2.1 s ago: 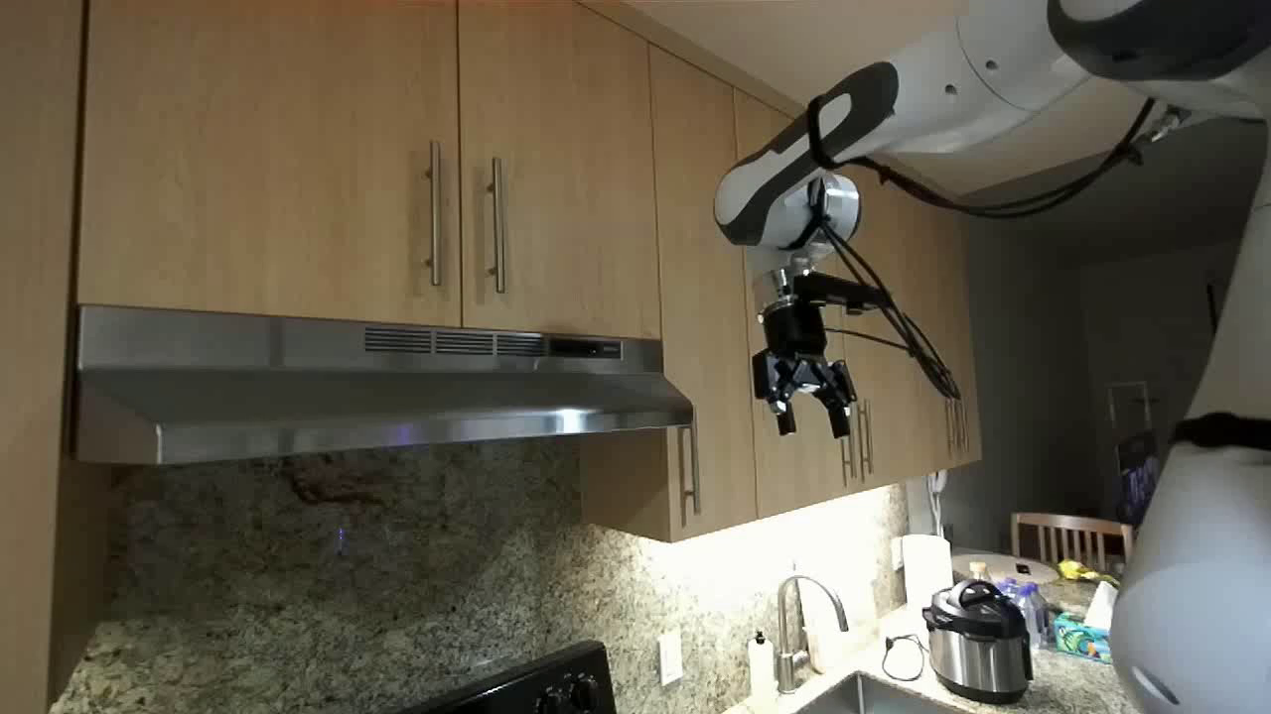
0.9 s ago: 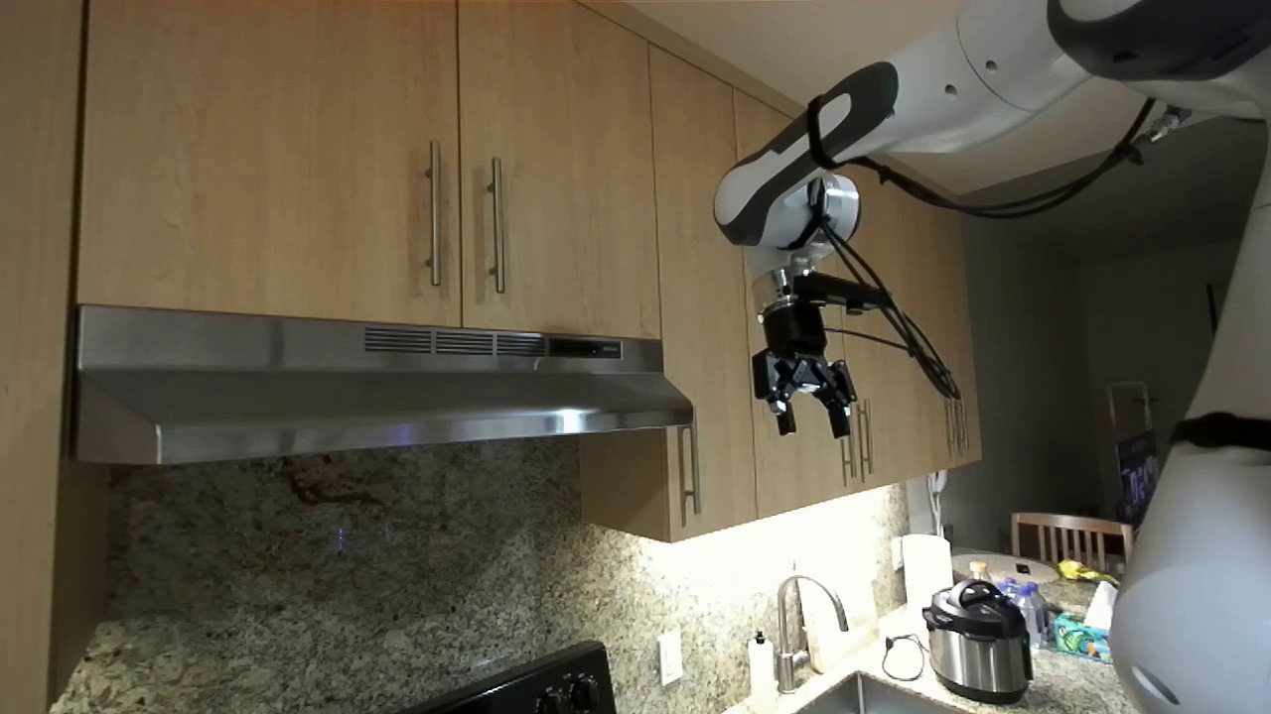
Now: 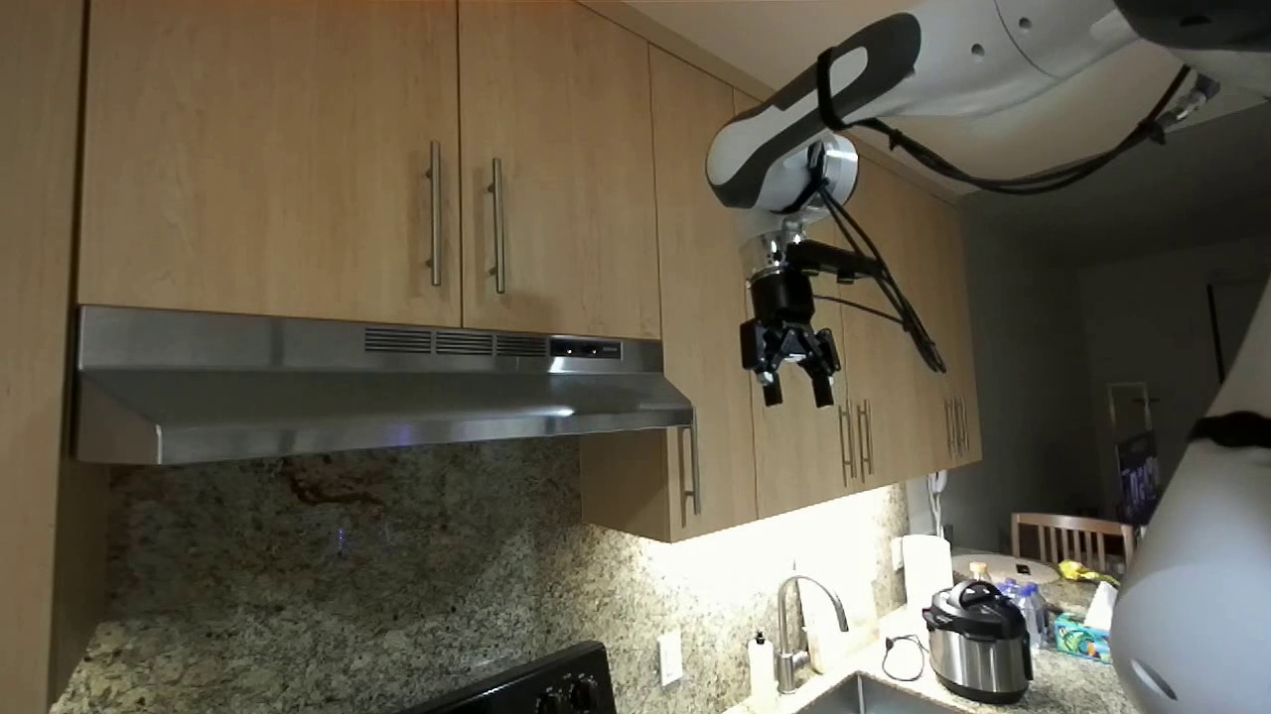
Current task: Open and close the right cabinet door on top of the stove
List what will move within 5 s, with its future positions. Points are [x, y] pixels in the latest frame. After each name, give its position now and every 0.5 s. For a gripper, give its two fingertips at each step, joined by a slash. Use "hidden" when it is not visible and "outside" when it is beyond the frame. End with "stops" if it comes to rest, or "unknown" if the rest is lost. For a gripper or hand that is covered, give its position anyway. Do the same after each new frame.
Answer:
gripper: [825, 406]/[777, 406] [792, 350]/[747, 355] [722, 299]/[669, 303] [721, 280]/[672, 293] [713, 274]/[660, 285] [659, 229]/[602, 242] [611, 199]/[553, 212] [562, 208]/[504, 221] [543, 208]/[486, 220] [540, 218]/[485, 230] [557, 216]/[504, 228]

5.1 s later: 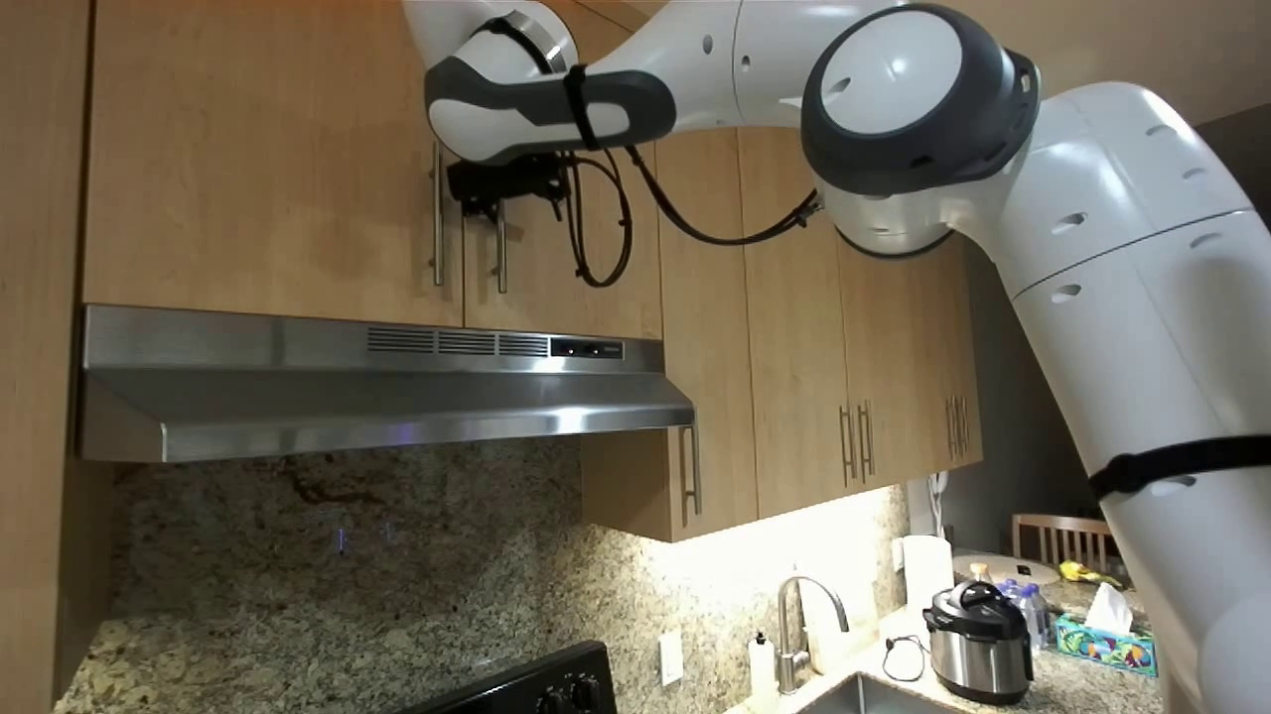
wooden cabinet door with metal handle: [560, 167] [562, 167] [565, 166] [570, 164] [579, 160] [590, 156] [600, 153] [614, 151] [627, 148] [640, 147] [653, 146]
gripper: [558, 216]/[504, 227] [561, 220]/[508, 224] [565, 221]/[513, 220] [581, 216]/[526, 213] [605, 205]/[546, 205] [628, 194]/[567, 197] [651, 191]/[589, 192] [674, 189]/[612, 188] [695, 189]/[634, 186] [712, 189]/[654, 184] [730, 190]/[674, 184]

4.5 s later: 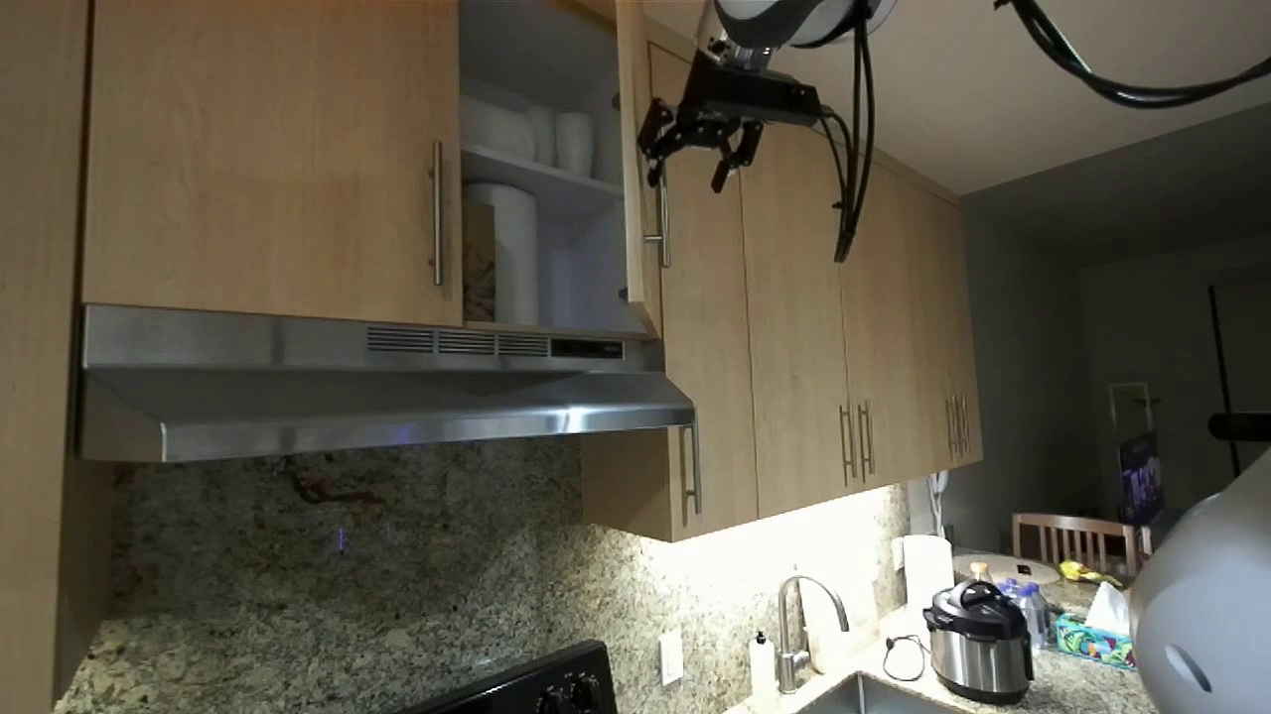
wooden cabinet door with metal handle: [641, 147] [654, 145] [668, 145] [684, 145] [696, 146] [706, 147] [716, 149] stops
gripper: [714, 189]/[655, 184] [731, 191]/[676, 184] [750, 193]/[700, 184] [772, 197]/[728, 186] [789, 200]/[749, 187] [802, 204]/[768, 190] [872, 223]/[849, 214] [961, 211]/[952, 212] [940, 146]/[936, 159] [845, 40]/[829, 72] [751, 35]/[734, 83]

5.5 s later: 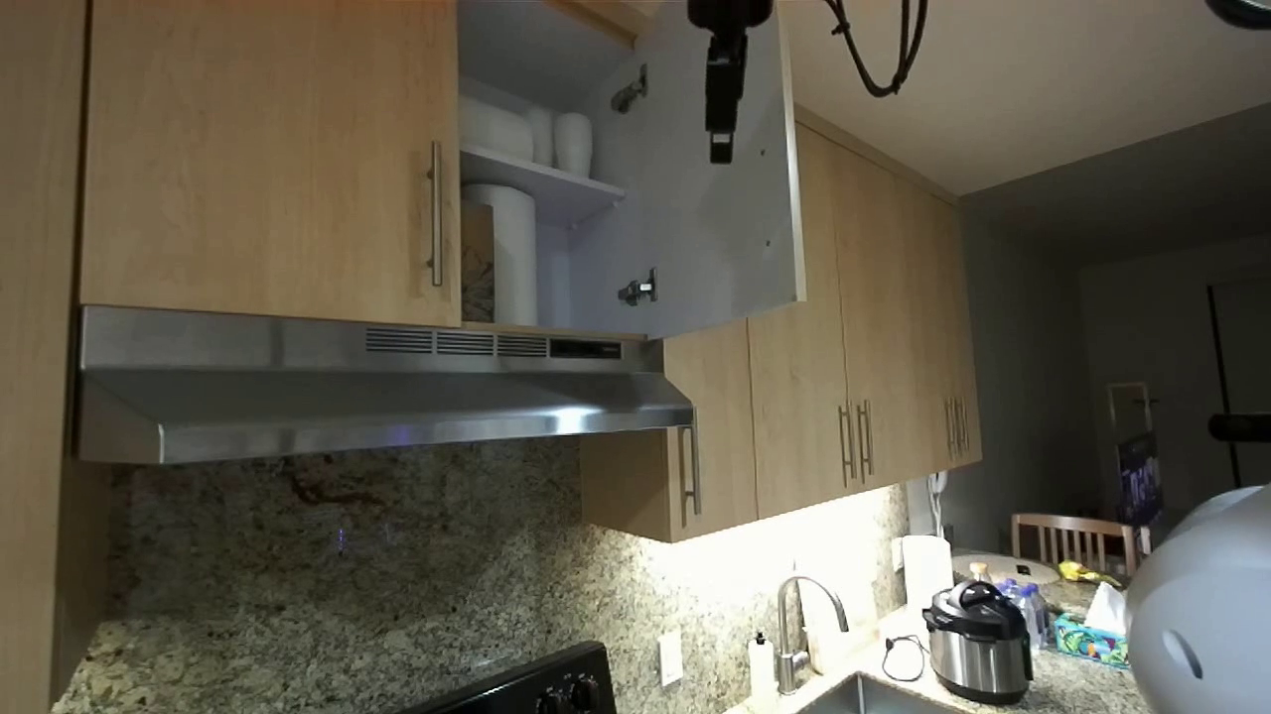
gripper: [729, 117]/[722, 159] [745, 141]/[745, 177] [740, 190]/[734, 223] [736, 186]/[723, 220] [761, 177]/[742, 211] [787, 172]/[766, 206] [779, 154]/[756, 186] [754, 158]/[723, 186] [760, 207]/[717, 222] [772, 283]/[724, 291] [798, 356]/[749, 365]

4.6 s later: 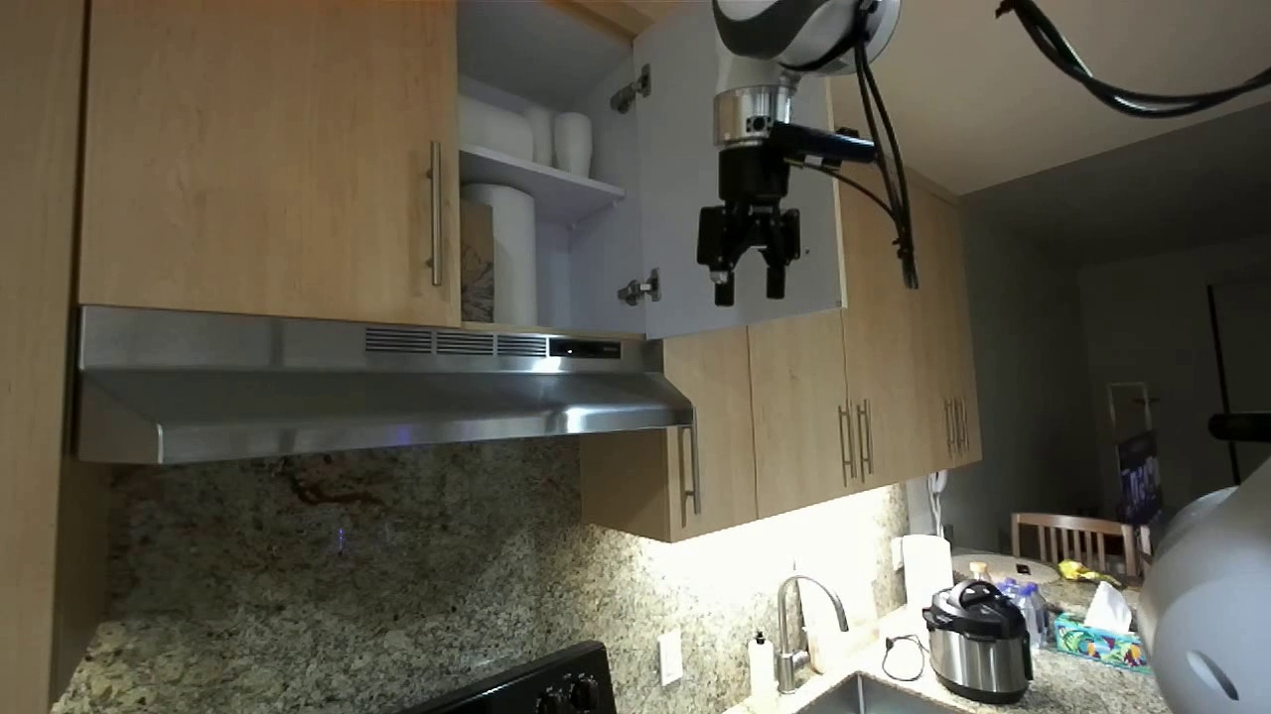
gripper: [775, 298]/[727, 306] [801, 366]/[753, 375] [772, 395]/[727, 406] [772, 394]/[727, 405] [783, 384]/[737, 394] [813, 337]/[766, 343] [857, 264]/[803, 261] [899, 204]/[836, 192] [952, 165]/[883, 148] [965, 148]/[895, 134] [953, 143]/[885, 133]

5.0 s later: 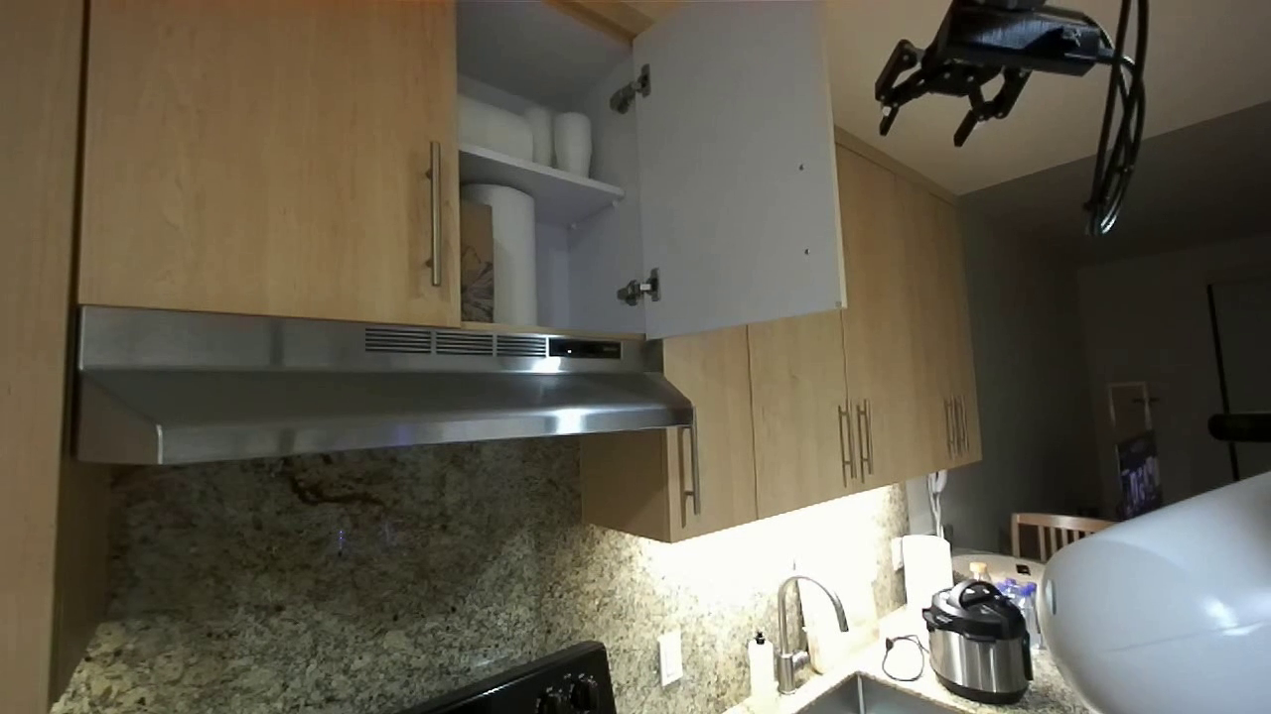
wooden cabinet door with metal handle: [737, 157] [737, 157] [737, 157] [737, 157] [737, 157] [737, 157] [735, 156] [727, 152] [717, 149] [704, 146] [689, 145]
gripper: [953, 143]/[885, 133] [950, 155]/[882, 147] [949, 156]/[880, 148] [941, 159]/[874, 150] [924, 170]/[861, 163] [906, 188]/[846, 181] [901, 193]/[843, 182] [875, 177]/[820, 164] [844, 167]/[792, 152] [815, 170]/[766, 154] [774, 163]/[729, 146]

